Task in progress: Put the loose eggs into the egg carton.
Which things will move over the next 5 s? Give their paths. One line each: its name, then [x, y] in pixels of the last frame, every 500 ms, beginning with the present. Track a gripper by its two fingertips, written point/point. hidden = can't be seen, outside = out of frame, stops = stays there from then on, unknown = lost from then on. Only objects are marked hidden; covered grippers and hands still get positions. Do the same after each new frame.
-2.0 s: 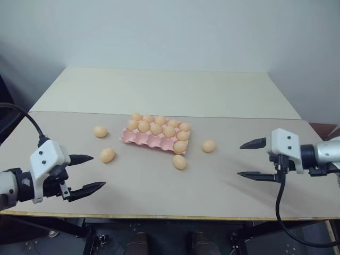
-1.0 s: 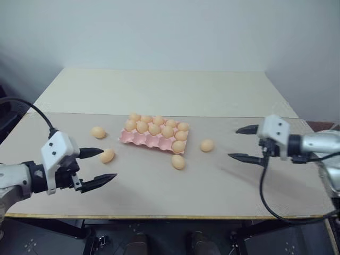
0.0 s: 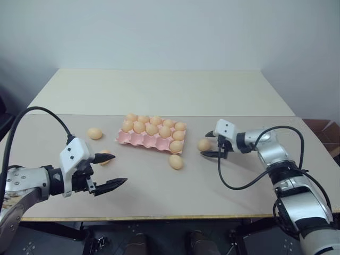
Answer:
brown egg: [205, 146] [205, 143] [168, 130] [163, 134] [164, 142] [161, 142] stops
brown egg: [176, 161] [176, 161] [177, 161] [177, 162] [178, 162] [175, 161] [175, 161] [174, 162] [169, 161] [169, 163] [169, 165]
left gripper: [116, 157]/[127, 178] [110, 160]/[123, 183] [92, 167]/[106, 187] [96, 165]/[109, 186] [99, 162]/[113, 183] [101, 164]/[114, 185] stops
right gripper: [205, 135]/[200, 152] [202, 136]/[199, 148] [166, 122]/[163, 138] [167, 125]/[164, 144] [177, 134]/[175, 157] [194, 147]/[191, 171] [188, 149]/[183, 172] [179, 153]/[174, 174] [175, 160]/[172, 168] [178, 156]/[174, 170] [179, 152]/[174, 172]

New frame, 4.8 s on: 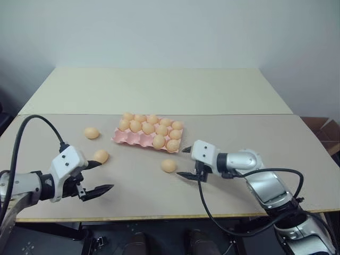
brown egg: [169, 166] [169, 165] [169, 164] [164, 157] [152, 145] [144, 137] [147, 139] stops
brown egg: [100, 157] [101, 157] [101, 157] [101, 157] [101, 157] [101, 157] [101, 157] [101, 157] [101, 156] [102, 155] [106, 153]
left gripper: [102, 164]/[114, 185] [102, 165]/[114, 186] [102, 167]/[115, 187] [101, 167]/[113, 188] [98, 168]/[110, 189] [95, 169]/[108, 190] [85, 163]/[101, 180] [76, 150]/[97, 161] [91, 149]/[110, 158] [98, 150]/[115, 157] [103, 148]/[119, 155]
right gripper: [181, 151]/[176, 173] [175, 154]/[170, 171] [168, 156]/[164, 169] [161, 149]/[156, 162] [150, 137]/[143, 150] [143, 125]/[134, 140] [157, 126]/[149, 149] [175, 140]/[167, 165] [180, 140]/[171, 163] [184, 138]/[174, 161] [187, 135]/[176, 158]

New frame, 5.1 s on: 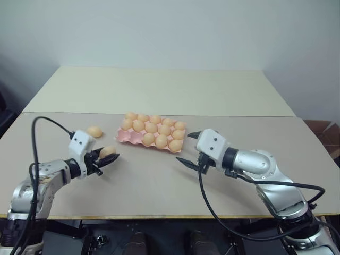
brown egg: [107, 153] [130, 129] [135, 137] stops
brown egg: [94, 132] [94, 132] [94, 132] [93, 132] [93, 132] [96, 132] [96, 132] [96, 131] [104, 127] [114, 127] [117, 130]
left gripper: [104, 148]/[120, 154] [127, 123]/[141, 130] [129, 123]/[143, 134] [76, 134]/[98, 142] [62, 141]/[87, 145] [73, 118]/[96, 122] [89, 127]/[107, 126] [91, 131]/[105, 130] [98, 125]/[114, 128] [101, 128]/[119, 134] [93, 140]/[109, 150]
right gripper: [187, 135]/[176, 157] [188, 135]/[175, 157] [189, 137]/[176, 157] [185, 138]/[173, 159] [182, 139]/[171, 160] [181, 139]/[170, 160] [185, 141]/[173, 162] [186, 140]/[174, 161] [187, 139]/[175, 160] [192, 139]/[179, 161] [203, 140]/[191, 162]

